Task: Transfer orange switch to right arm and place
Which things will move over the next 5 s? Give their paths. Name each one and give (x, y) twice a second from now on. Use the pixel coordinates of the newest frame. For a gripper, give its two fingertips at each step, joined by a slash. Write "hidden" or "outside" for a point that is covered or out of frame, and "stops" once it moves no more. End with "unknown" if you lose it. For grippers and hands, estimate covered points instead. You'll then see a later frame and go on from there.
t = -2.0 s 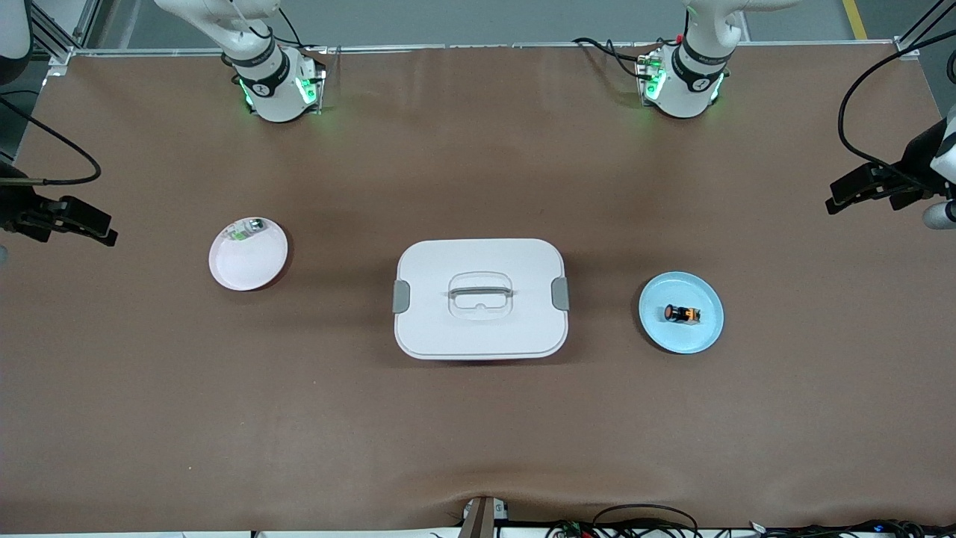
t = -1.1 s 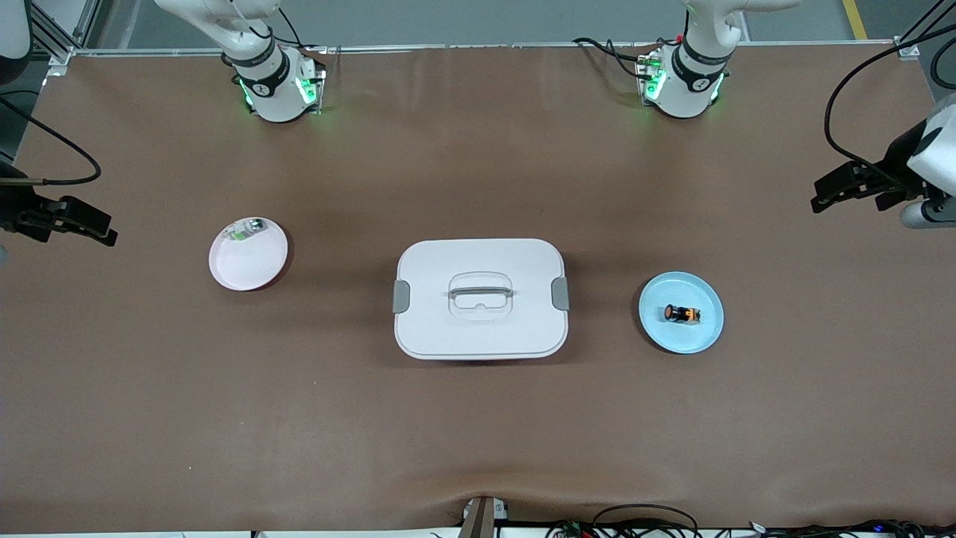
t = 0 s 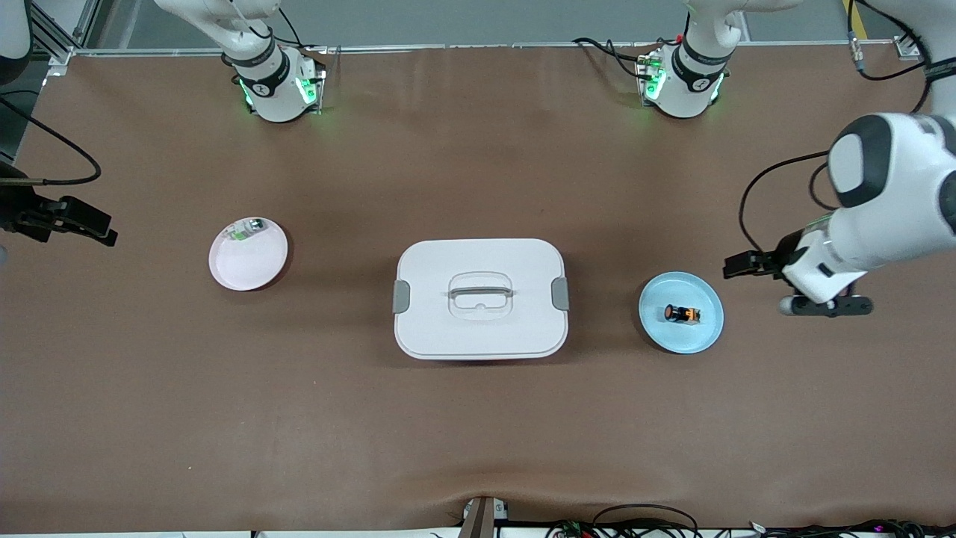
orange and black switch: (683, 314) (683, 314) (683, 314) (683, 314) (683, 314) (683, 314) (683, 314) (684, 312) (688, 309) (688, 293) (687, 275)
robot's left gripper: (727, 274)/(773, 274) (696, 287)/(738, 293) (682, 295)/(722, 303) (675, 302)/(713, 309) (669, 307)/(706, 314) (665, 309)/(702, 316) (663, 311)/(700, 318) (664, 313)/(692, 318) (670, 312)/(698, 316) (689, 289)/(719, 281) (684, 284)/(703, 260)

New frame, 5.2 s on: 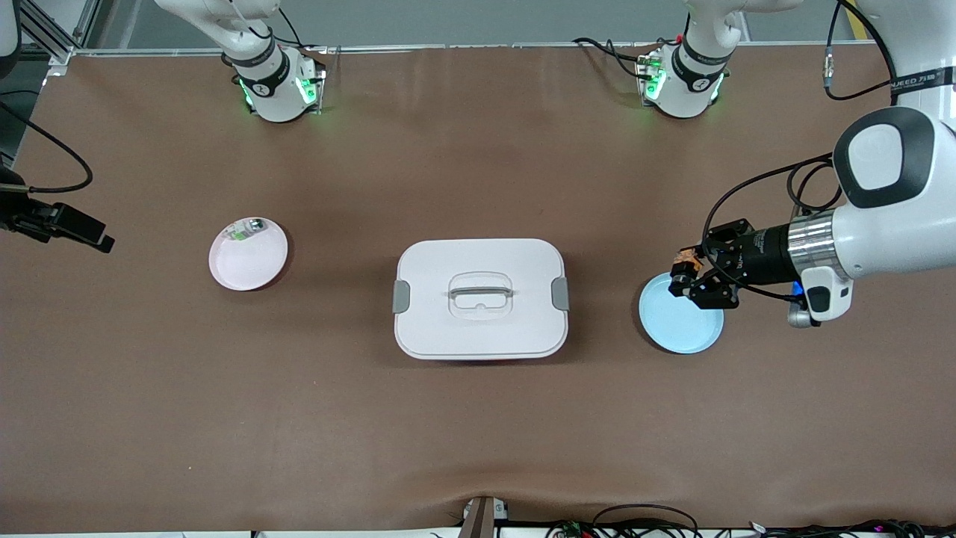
orange and black switch: (687, 266) (622, 250) (557, 234) (497, 221) (463, 220) (450, 221) stops
robot's left gripper: (672, 290)/(681, 257) (628, 285)/(628, 244) (547, 265)/(546, 224) (489, 251)/(487, 212) (451, 248)/(450, 211) (444, 247)/(443, 210) stops
robot's right gripper: (53, 237)/(109, 246) (70, 239)/(126, 246) (173, 237)/(219, 228) (251, 239)/(287, 225) (333, 230)/(370, 220) (395, 225)/(432, 213) (420, 221)/(458, 207) (422, 223)/(459, 210) (423, 227)/(460, 214) (433, 229)/(468, 216) (451, 230)/(467, 223)

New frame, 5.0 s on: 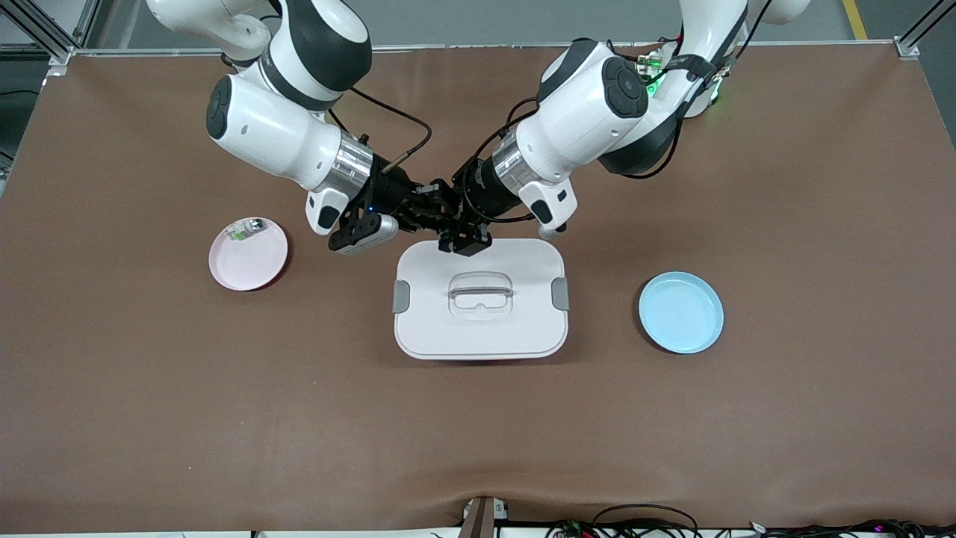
orange and black switch: (447, 221) (447, 221) (437, 235) (392, 255) (328, 268) (288, 269) (281, 261) (274, 257) (264, 254) (259, 255) (256, 258)
robot's left gripper: (443, 247)/(442, 211) (443, 247)/(442, 211) (451, 256)/(449, 208) (479, 271)/(477, 224) (535, 267)/(544, 225) (597, 241)/(637, 219) (697, 253)/(747, 244) (779, 242)/(831, 233) (797, 228)/(850, 220) stops
robot's right gripper: (451, 230)/(467, 223) (451, 230)/(467, 224) (446, 234)/(463, 227) (387, 258)/(403, 244) (318, 274)/(331, 256) (275, 278)/(286, 259) (273, 270)/(282, 252) (262, 270)/(271, 254) (259, 262)/(266, 247) (241, 265)/(248, 250) (245, 266)/(252, 252)

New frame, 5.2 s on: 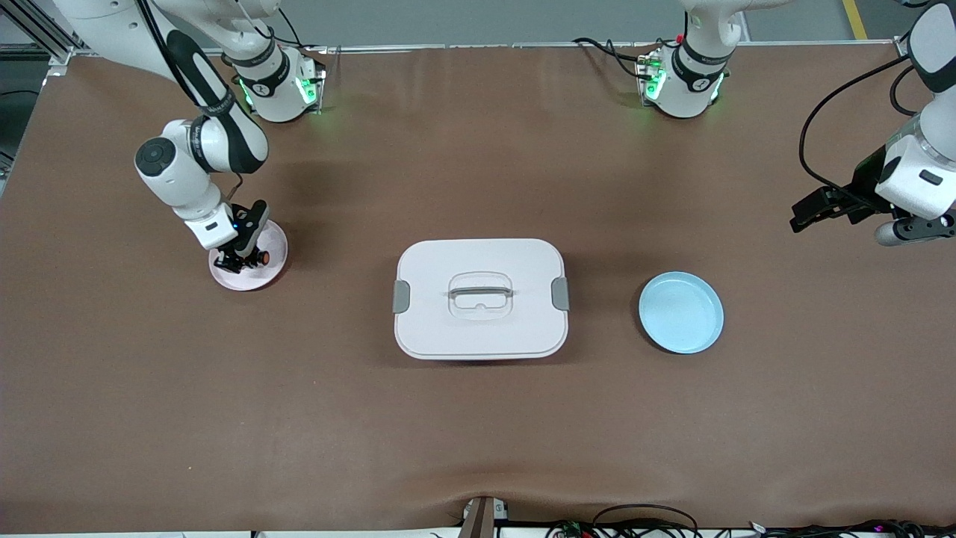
robot's left gripper: (795, 228)/(848, 220) (792, 227)/(844, 220) (793, 227)/(846, 219) (802, 203)/(858, 198) (802, 201)/(860, 197) (818, 203)/(879, 198) (808, 213)/(867, 209) stops
robot's right gripper: (248, 267)/(255, 253) (250, 268)/(257, 254) (247, 271)/(257, 253) (240, 276)/(255, 243) (217, 279)/(239, 245) (174, 272)/(207, 238) (131, 270)/(180, 249) (75, 263)/(134, 258) (20, 256)/(86, 254) (26, 238)/(89, 240) (36, 218)/(92, 225)

